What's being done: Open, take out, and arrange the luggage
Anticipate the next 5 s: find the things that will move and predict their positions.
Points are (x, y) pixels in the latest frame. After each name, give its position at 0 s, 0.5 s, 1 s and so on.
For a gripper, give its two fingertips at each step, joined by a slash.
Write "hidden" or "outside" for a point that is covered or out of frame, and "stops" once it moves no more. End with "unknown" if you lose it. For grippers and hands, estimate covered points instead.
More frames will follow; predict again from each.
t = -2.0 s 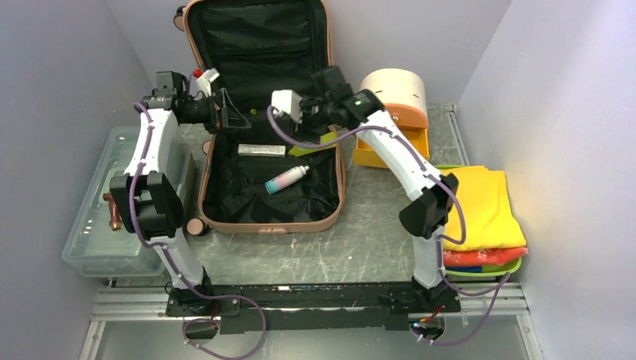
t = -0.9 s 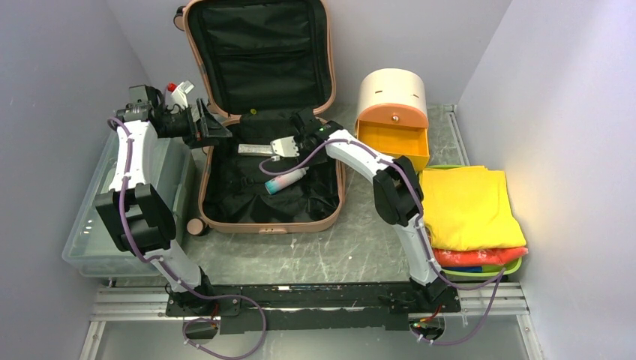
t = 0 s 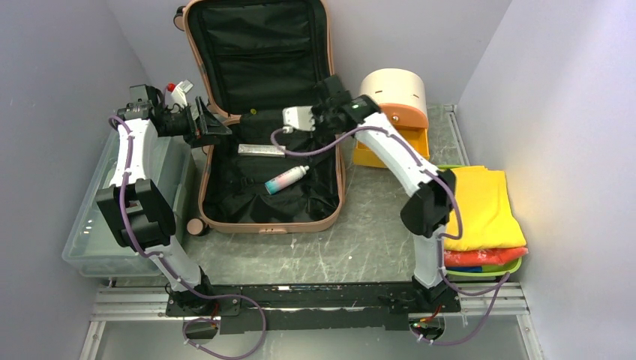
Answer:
left gripper: (233, 132)/(201, 141) (228, 125)/(197, 133) (232, 119)/(199, 125) (238, 117)/(206, 121) (240, 115)/(212, 117) (252, 112)/(234, 115) (256, 111)/(245, 114) (253, 112)/(245, 114) (261, 110)/(251, 113) (296, 101)/(277, 105) (334, 94)/(308, 101)
right gripper: (319, 132)/(324, 140) (365, 136)/(364, 144) (387, 139)/(384, 147) (388, 139)/(384, 147) (384, 135)/(379, 145) (387, 123)/(382, 132) (388, 117)/(383, 126) (388, 117)/(383, 126) (392, 116)/(387, 125) (412, 105)/(407, 113) (425, 101)/(421, 109)

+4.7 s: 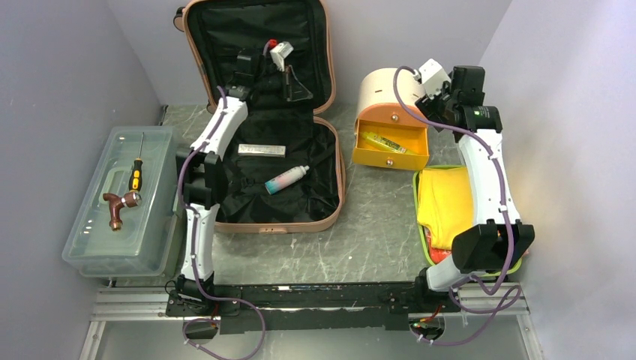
yellow drawer: (391, 145) (391, 145) (391, 145) (391, 145) (390, 144) (390, 141) (390, 136) (390, 125) (391, 119) stops
left gripper: (313, 96)/(289, 101) (354, 92)/(327, 100) (363, 109)/(337, 116) (372, 127)/(348, 132) (349, 125)/(325, 130) (289, 120)/(264, 125) (246, 118)/(220, 122) (246, 121)/(218, 125) (244, 123)/(217, 128) (242, 126)/(216, 131) (241, 129)/(215, 135)
right gripper: (421, 99)/(417, 107) (428, 102)/(424, 110) (420, 111)/(423, 127) (412, 119)/(422, 144) (399, 138)/(416, 160) (391, 144)/(400, 158) (385, 146)/(388, 154) (384, 137)/(388, 145) (379, 138)/(382, 147) (373, 145)/(377, 156) (373, 148)/(380, 162)

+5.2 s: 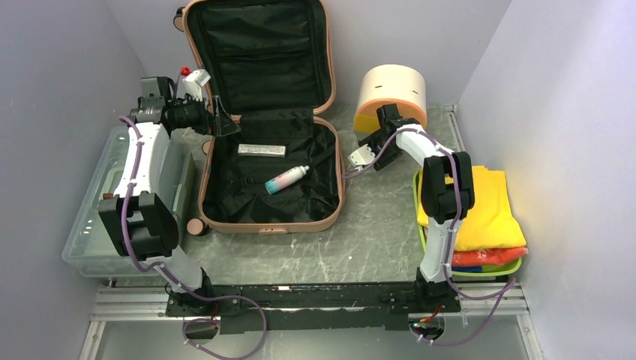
left gripper: (240, 130)/(215, 136) (240, 130)/(215, 136) (240, 130)/(215, 136) (240, 127)/(214, 133) (238, 131)/(213, 136) (237, 135)/(212, 139) (234, 139)/(209, 143) (228, 151)/(207, 159) (227, 176)/(206, 189) (226, 199)/(206, 218) (225, 196)/(204, 217)
right gripper: (374, 150)/(380, 167) (374, 149)/(380, 164) (371, 144)/(375, 157) (358, 135)/(371, 155) (359, 133)/(370, 150) (368, 139)/(373, 149) (379, 148)/(382, 157) (389, 155)/(391, 165) stops

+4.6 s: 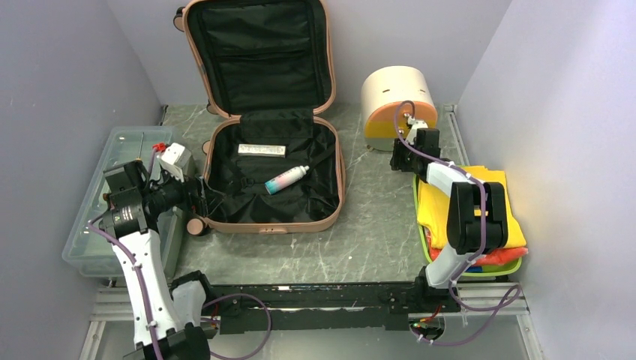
right gripper: (393, 159)/(394, 169) (388, 156)/(389, 166) (383, 152)/(384, 163) (383, 148)/(385, 156) (383, 144)/(387, 149) (384, 140)/(389, 143) (384, 139)/(389, 142) (384, 139)/(389, 142) (385, 138)/(390, 141) (389, 140)/(395, 143) (393, 142)/(400, 146)

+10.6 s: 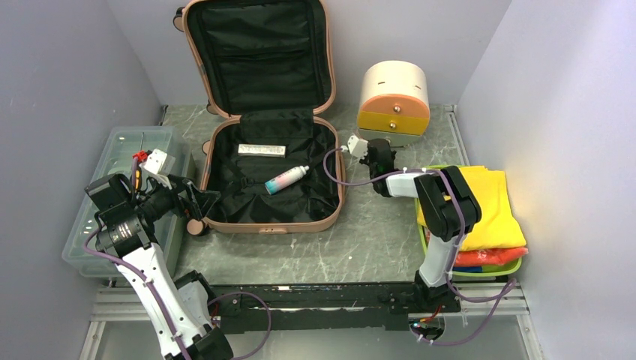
grey-green drawer: (391, 132) (391, 132) (391, 132) (391, 132) (391, 132) (390, 135) (389, 141) (389, 146) stops
left gripper: (221, 194)/(200, 219) (221, 194)/(200, 219) (221, 194)/(200, 219) (221, 194)/(200, 219) (221, 194)/(200, 219) (221, 194)/(200, 219) (222, 195)/(200, 220) (220, 193)/(198, 217) (217, 188)/(194, 210) (250, 183)/(228, 191) (275, 182)/(257, 182)
right gripper: (388, 147)/(396, 153) (386, 144)/(394, 149) (385, 140)/(392, 144) (386, 139)/(391, 142) (387, 139)/(392, 142) (388, 143)/(393, 146) (388, 152)/(393, 155) (380, 146)/(387, 156) (363, 122)/(377, 146) (376, 143)/(381, 168) (382, 151)/(369, 177)

